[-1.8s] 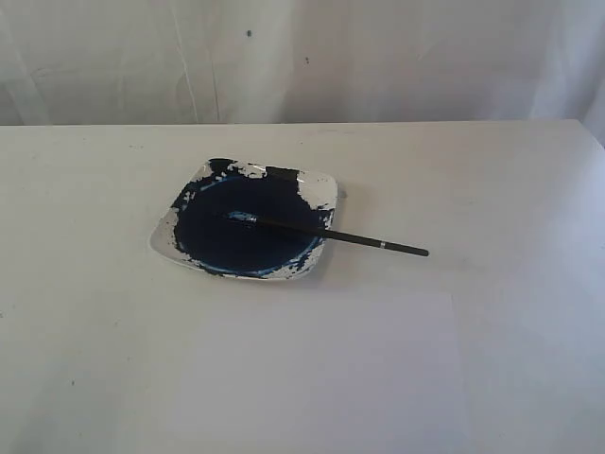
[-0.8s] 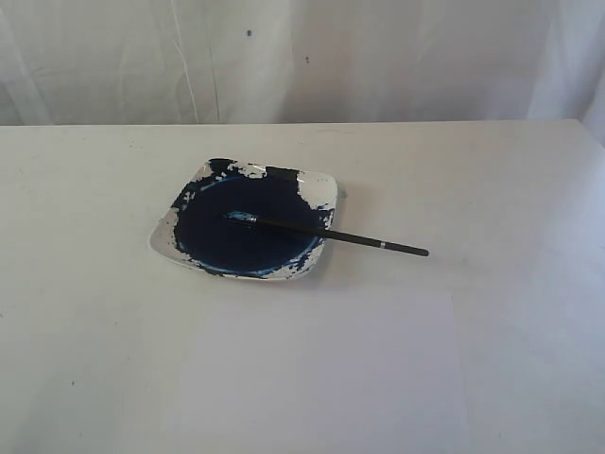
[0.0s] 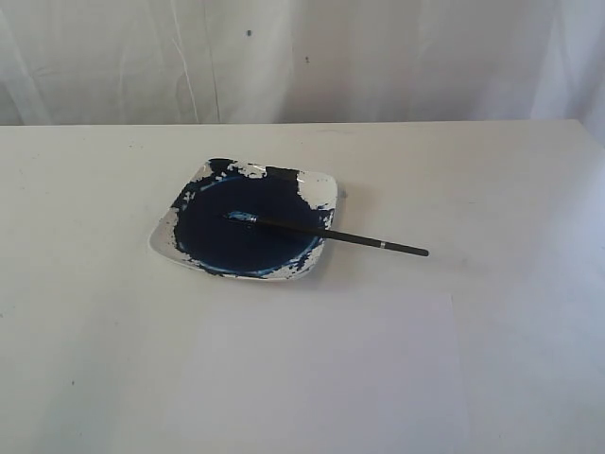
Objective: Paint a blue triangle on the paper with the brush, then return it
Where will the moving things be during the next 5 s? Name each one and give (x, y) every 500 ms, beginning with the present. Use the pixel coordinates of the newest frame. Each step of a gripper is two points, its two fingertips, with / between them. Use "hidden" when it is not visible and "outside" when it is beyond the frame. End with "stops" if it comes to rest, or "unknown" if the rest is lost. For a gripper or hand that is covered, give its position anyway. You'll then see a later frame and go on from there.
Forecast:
robot's left gripper: outside outside outside (197, 155)/(197, 153) (229, 329)/(230, 329) (261, 371)/(263, 371) (270, 388)/(272, 388) (269, 390)/(271, 391) (260, 402)/(262, 402) stops

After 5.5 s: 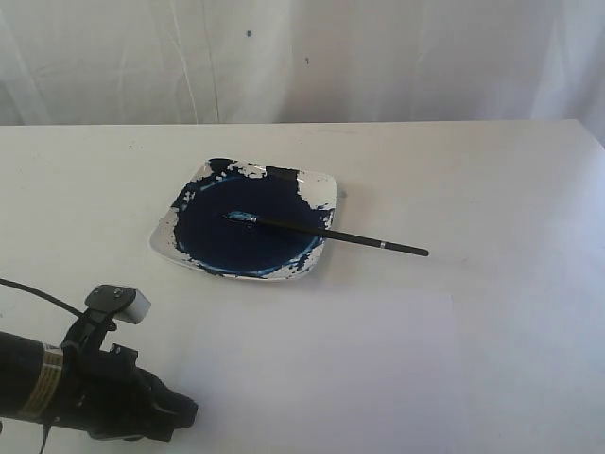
robot's right gripper: outside outside outside outside (454, 133)/(454, 133) (396, 231)/(397, 232) (361, 246)/(393, 285) (354, 218)/(379, 267) (358, 215)/(376, 269) (367, 211)/(380, 257) (361, 204)/(371, 240)

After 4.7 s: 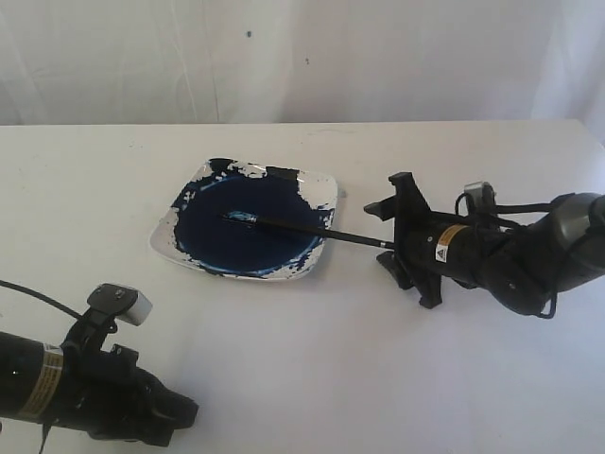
black paintbrush: (323, 234) (311, 221) (305, 229) (300, 226) (305, 183) (316, 153) (328, 125) (336, 122) (340, 135) (340, 134) (358, 111)
robot's right gripper: (370, 208)/(382, 254) (358, 206)/(366, 237) (364, 214)/(366, 226) (368, 209)/(369, 215) (376, 154)/(377, 160) (383, 103)/(385, 108) (378, 58)/(382, 62) (371, 37)/(375, 40) (361, 65)/(366, 66) (359, 51)/(364, 53) (376, 13)/(381, 14)

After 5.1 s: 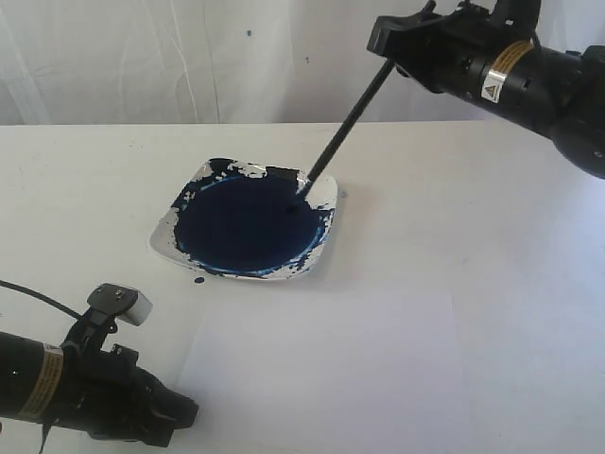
black paintbrush: (361, 107) (370, 133) (371, 134) (364, 140) (359, 146) (362, 148) (366, 117) (360, 135) (354, 153) (355, 105) (327, 117)
robot's right gripper: (378, 28)/(384, 29) (382, 56)/(388, 56) (383, 58)/(389, 59) (381, 41)/(386, 42) (365, 67)/(370, 68) (370, 78)/(376, 78) (373, 34)/(379, 35) (362, 70)/(368, 70) (355, 83)/(361, 84) (359, 18)/(365, 19) outside

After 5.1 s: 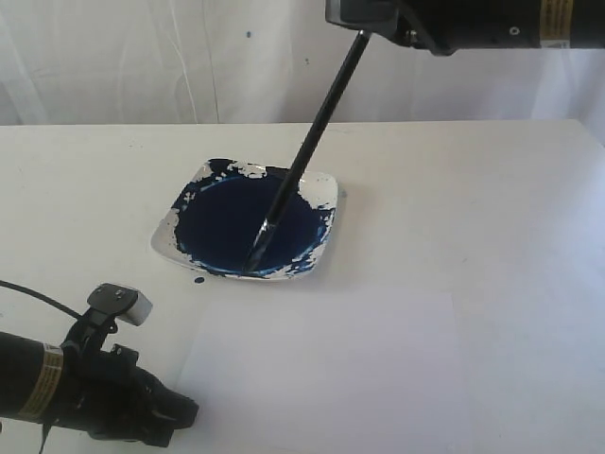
black paintbrush: (320, 124) (314, 178) (308, 232) (313, 250) (329, 236) (371, 213) (427, 187) (423, 146) (374, 207) (356, 237) (355, 243)
robot's right gripper: (326, 4)/(332, 6) (301, 47)/(306, 49) (298, 115)/(303, 116) (303, 143)/(307, 143) (322, 141)/(327, 141) (359, 120)/(366, 120) (401, 92)/(407, 91) (396, 40)/(403, 40) (339, 70)/(344, 70) (319, 116)/(324, 117) (318, 116)/(323, 117)

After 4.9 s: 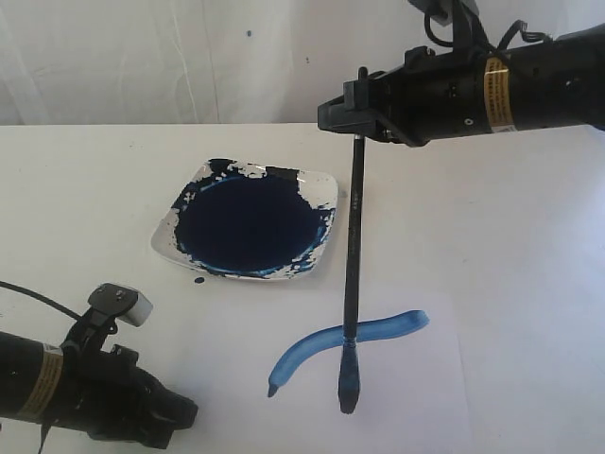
black paintbrush: (354, 240) (358, 246) (362, 241) (377, 231) (400, 218) (402, 242) (406, 250) (413, 248) (421, 246) (426, 236) (430, 222)
robot's right gripper: (318, 116)/(323, 117) (319, 122)/(324, 123) (326, 119)/(331, 120) (352, 111)/(357, 111) (364, 118)/(369, 117) (376, 132)/(381, 133) (392, 139)/(398, 138) (393, 139)/(399, 139) (400, 130)/(405, 130) (399, 128)/(405, 127) (410, 121)/(416, 120)

